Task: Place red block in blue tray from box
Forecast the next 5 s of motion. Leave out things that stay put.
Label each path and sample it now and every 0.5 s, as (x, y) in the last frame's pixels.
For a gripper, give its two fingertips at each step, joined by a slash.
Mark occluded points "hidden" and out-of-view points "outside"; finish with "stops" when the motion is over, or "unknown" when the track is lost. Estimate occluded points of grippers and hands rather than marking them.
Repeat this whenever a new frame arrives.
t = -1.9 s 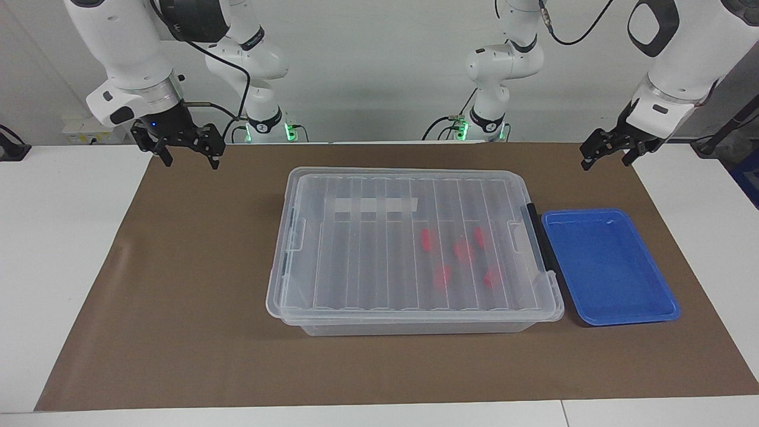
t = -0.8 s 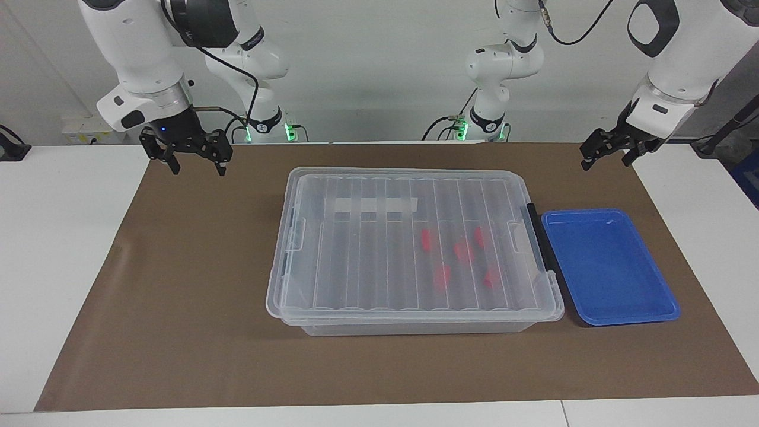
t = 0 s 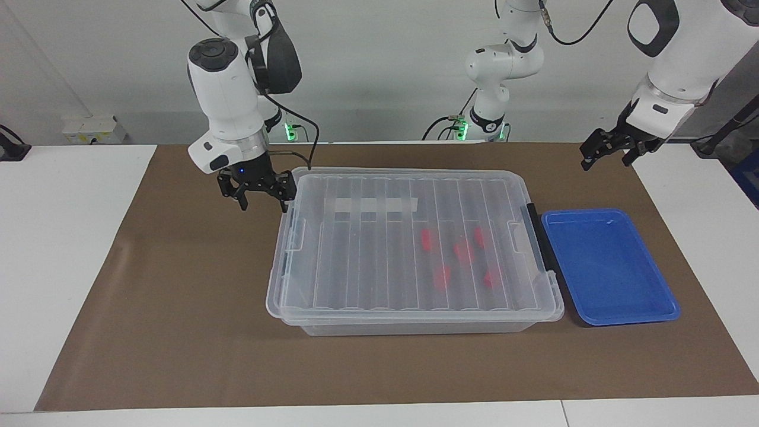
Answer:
clear plastic lid: (410, 242) (410, 242) (410, 242) (393, 242) (368, 242) (330, 242) (307, 242) (297, 242) stops
robot's left gripper: (588, 166)/(626, 162) (588, 166)/(626, 162) (588, 166)/(626, 162) (588, 166)/(626, 162) (588, 166)/(626, 162) (588, 166)/(626, 162) (586, 167)/(625, 163) (538, 178)/(574, 171) (484, 217)/(518, 210) (464, 247)/(495, 239) (454, 261)/(482, 249)
robot's right gripper: (246, 207)/(283, 210) (253, 221)/(289, 223) (256, 224)/(291, 226) (237, 229)/(273, 229) (203, 234)/(240, 232) (172, 236)/(210, 233) (149, 236)/(188, 231) (140, 236)/(179, 230) (153, 235)/(193, 230) (176, 199)/(217, 199) (184, 168)/(226, 169)

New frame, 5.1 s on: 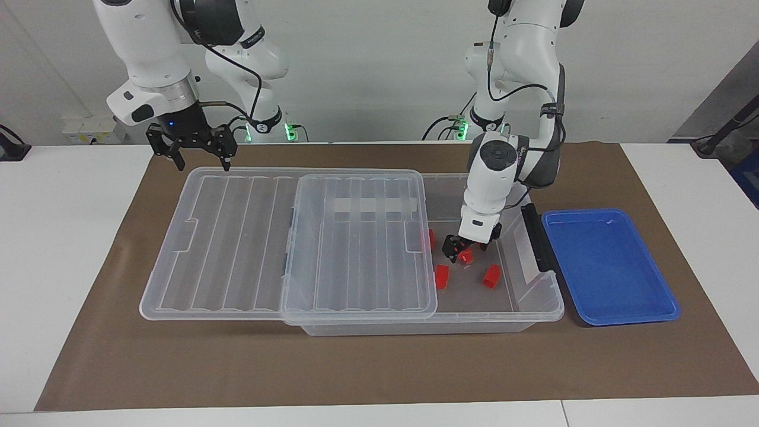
clear plastic lid: (295, 242) (295, 242) (295, 242) (295, 242) (295, 242) (295, 242) (295, 242) (295, 242) (295, 242) (297, 242) (315, 242)
red block: (464, 253) (464, 253) (464, 253) (465, 252) (482, 240) (554, 207) (626, 216) (623, 231) (609, 240) (586, 241) (580, 242)
robot's left gripper: (453, 261)/(481, 250) (450, 260)/(475, 249) (452, 260)/(469, 252) (458, 257)/(467, 253) (485, 225)/(496, 219) (564, 204)/(577, 201) (614, 223)/(627, 222) (608, 240)/(621, 239) (589, 243)/(600, 242) (578, 244)/(589, 242) (571, 244)/(582, 242)
robot's right gripper: (183, 165)/(225, 166) (180, 162)/(223, 163) (180, 163)/(223, 164) (179, 163)/(222, 164) (179, 164)/(221, 165) (167, 183)/(209, 186) (141, 221)/(182, 223) (120, 231)/(160, 234) (111, 239)/(150, 242) (124, 242)/(161, 244) (154, 248)/(189, 247)

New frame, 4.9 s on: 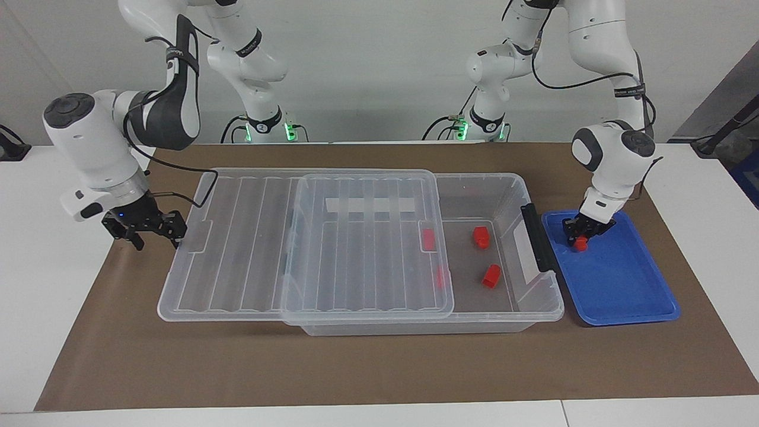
clear plastic lid: (312, 242) (326, 242) (356, 242) (386, 242) (409, 242) (418, 244) stops
robot's left gripper: (572, 244)/(582, 243) (571, 244)/(582, 243) (570, 244)/(581, 243) (570, 244)/(581, 243) (562, 243)/(591, 240) (577, 226)/(610, 224) (594, 181)/(632, 179) (588, 174)/(626, 173) (560, 175)/(600, 177) (561, 178)/(602, 180) (553, 190)/(593, 193)
robot's right gripper: (143, 246)/(179, 246) (182, 250)/(192, 249) (221, 248)/(222, 248) (254, 244)/(254, 244) (275, 239)/(275, 239) (282, 238)/(283, 238) (264, 232)/(264, 232) (224, 215)/(225, 215) (180, 189)/(212, 190) (175, 171)/(209, 172) (172, 167)/(216, 168)

